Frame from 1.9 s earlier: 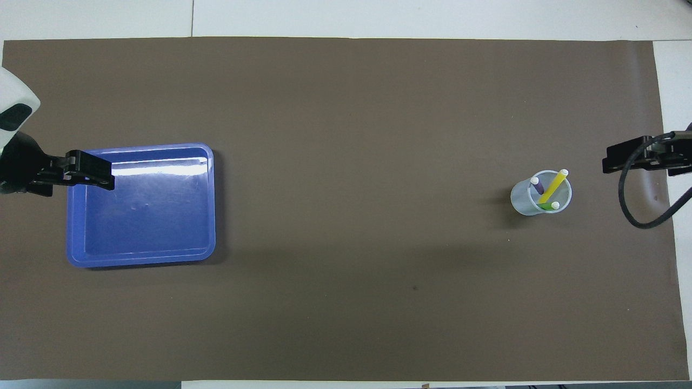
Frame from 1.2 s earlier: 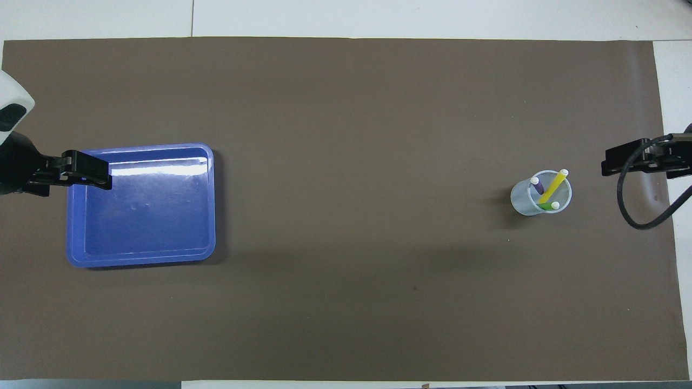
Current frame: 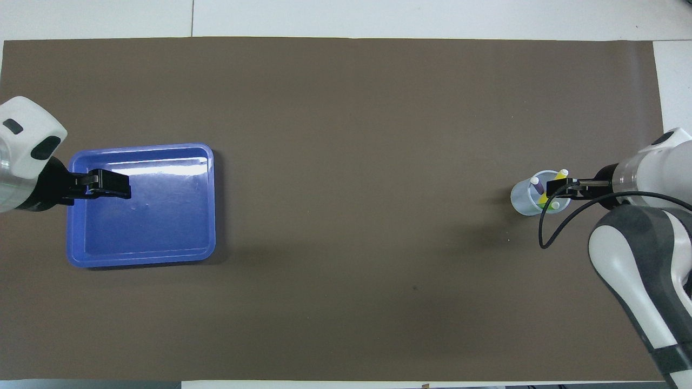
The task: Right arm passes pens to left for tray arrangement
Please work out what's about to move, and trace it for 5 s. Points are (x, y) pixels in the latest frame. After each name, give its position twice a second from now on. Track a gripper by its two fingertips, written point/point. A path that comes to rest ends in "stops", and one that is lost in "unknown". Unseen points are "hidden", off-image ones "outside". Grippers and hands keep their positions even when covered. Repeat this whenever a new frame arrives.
green pen: (542, 204) (542, 204) (542, 204) (543, 202) (557, 190) (520, 180) (410, 159) (322, 163) (264, 173) (250, 181) (242, 185)
robot's left gripper: (125, 191)/(71, 198) (143, 206)/(97, 213) (145, 206)/(99, 213) (142, 202)/(97, 210) (137, 200)/(92, 209) (138, 197)/(93, 206) (145, 188)/(101, 206) (199, 174)/(166, 209) (192, 144)/(185, 199) (196, 141)/(202, 197) (199, 140)/(210, 194)
robot's right gripper: (593, 195)/(549, 192) (573, 201)/(536, 199) (565, 205)/(535, 203) (550, 201)/(542, 201) (582, 186)/(573, 186) (550, 179)/(542, 176) (430, 161)/(425, 153) (328, 158)/(325, 148) (282, 176)/(278, 166) (265, 185)/(261, 175) (261, 186)/(257, 176)

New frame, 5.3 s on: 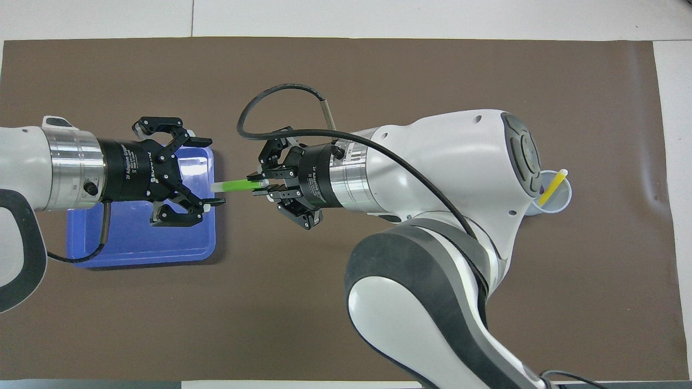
green pen: (240, 186) (240, 185) (239, 183) (240, 178) (240, 179) (245, 174) (232, 177) (189, 199) (165, 217) (148, 213) (168, 206)
robot's left gripper: (207, 144)/(219, 197) (220, 150)/(231, 199) (229, 163)/(235, 187) (232, 168)/(235, 184) (232, 171)/(235, 184) (232, 172)/(234, 182) (220, 169)/(221, 179) (176, 186)/(174, 196) (158, 203)/(153, 208) (150, 197)/(143, 199) (171, 192)/(163, 193)
robot's right gripper: (257, 188)/(253, 177) (257, 188)/(253, 177) (257, 185)/(253, 175) (257, 182)/(253, 172) (257, 182)/(253, 171) (290, 200)/(268, 155) (403, 190)/(365, 151) (502, 185)/(455, 170) (544, 179)/(498, 185) (551, 171)/(519, 180) (549, 173)/(525, 180)

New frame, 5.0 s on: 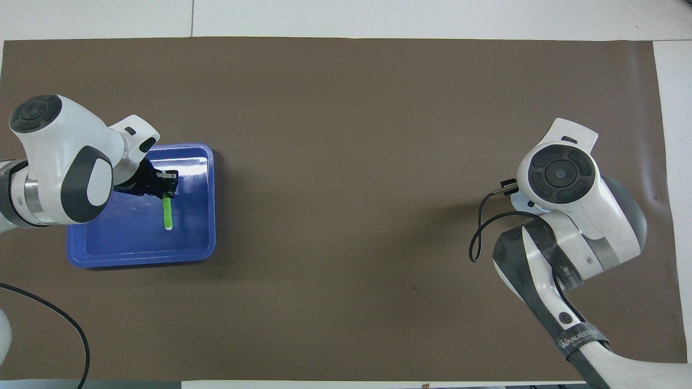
purple pen: hidden hidden hidden hidden (569, 184) (532, 178) (441, 169) (333, 157) (274, 164) (238, 181) (233, 184)
yellow pen: hidden hidden hidden (555, 202) (557, 204) (545, 194) (545, 189) hidden hidden (547, 189) (547, 189)
robot's left gripper: (171, 192)/(163, 193) (170, 192)/(163, 193) (180, 190)/(146, 194) (179, 187)/(142, 193) (161, 171)/(123, 186) (149, 148)/(118, 185) (145, 137)/(129, 189) (132, 137)/(135, 197) (174, 153)/(190, 216) (218, 180)/(237, 238) (213, 171)/(236, 225)
robot's right gripper: (550, 173)/(524, 180) (546, 173)/(521, 180) (540, 176)/(527, 179) (540, 175)/(532, 177) (569, 165)/(560, 167) (555, 159)/(545, 160) (471, 163)/(464, 157) (358, 144)/(353, 134) (279, 175)/(275, 165) (269, 179)/(265, 168) (266, 179)/(263, 169)

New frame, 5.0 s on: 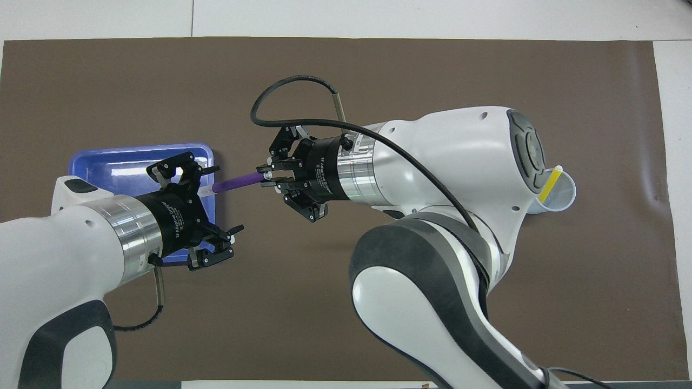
purple pen: (232, 184) (230, 188) (230, 188) (231, 189) (232, 191) (232, 191) (219, 184) (171, 191) (134, 208) (127, 217) (128, 217)
robot's left gripper: (213, 169)/(235, 223) (220, 173)/(236, 212) (222, 177)/(234, 206) (224, 183)/(230, 198) (223, 185)/(227, 194) (222, 184)/(226, 194) (200, 175)/(204, 185) (155, 180)/(154, 189) (123, 197)/(118, 203) (125, 206)/(118, 208) (131, 205)/(124, 206)
robot's right gripper: (266, 179)/(263, 169) (262, 184)/(258, 173) (262, 183)/(258, 173) (262, 185)/(258, 175) (261, 186)/(258, 176) (264, 193)/(257, 169) (310, 202)/(287, 151) (433, 196)/(395, 163) (537, 184)/(496, 163) (585, 176)/(545, 158) (574, 174)/(540, 163)

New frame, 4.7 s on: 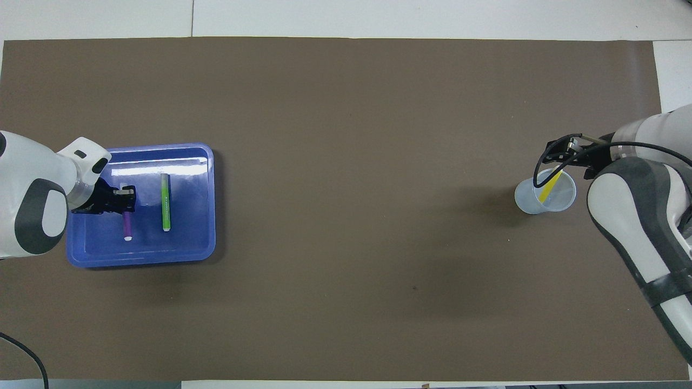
yellow pen: (547, 189) (547, 188) (546, 187) (551, 186) (537, 185) (446, 172) (347, 145) (270, 164) (248, 175) stops
robot's left gripper: (129, 206)/(122, 208) (134, 204)/(119, 207) (143, 200)/(104, 208) (129, 190)/(88, 200) (116, 165)/(77, 193) (134, 149)/(111, 197) (158, 145)/(159, 204) (171, 150)/(180, 208) (208, 157)/(227, 214) (215, 157)/(234, 210) (219, 153)/(238, 202)
robot's right gripper: (585, 173)/(546, 158) (570, 175)/(539, 166) (557, 172)/(549, 170) (572, 168)/(564, 166) (545, 163)/(536, 161) (426, 146)/(420, 138) (342, 134)/(339, 123) (295, 159)/(292, 148) (280, 172)/(276, 161) stops

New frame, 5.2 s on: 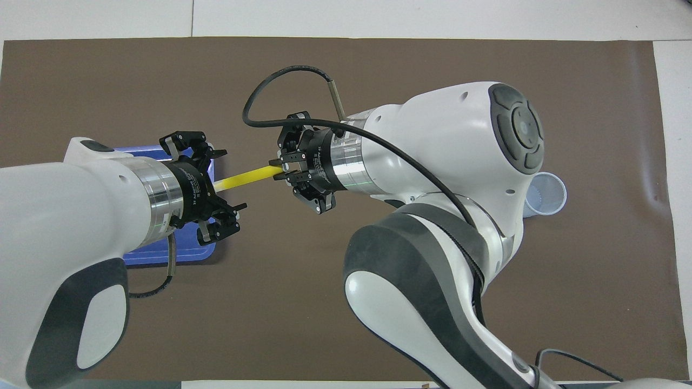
yellow pen: (248, 177) (248, 176) (249, 175) (250, 174) (238, 170) (170, 174) (111, 213) (97, 221) (100, 216) (110, 214) (110, 212)
robot's left gripper: (220, 155)/(239, 202) (229, 168)/(236, 186) (229, 172)/(233, 182) (228, 171)/(232, 181) (199, 157)/(202, 167) (140, 169)/(138, 178) (106, 196)/(100, 201) (99, 205)/(92, 207) (104, 200)/(97, 202) (112, 198)/(85, 203) (113, 194)/(75, 202)
robot's right gripper: (279, 173)/(275, 162) (279, 173)/(275, 162) (278, 170)/(275, 159) (288, 174)/(279, 149) (402, 169)/(375, 121) (548, 175)/(507, 151) (627, 158)/(577, 148) (661, 155)/(603, 145) (650, 160)/(591, 152) (664, 167)/(601, 158) (661, 173)/(598, 165)

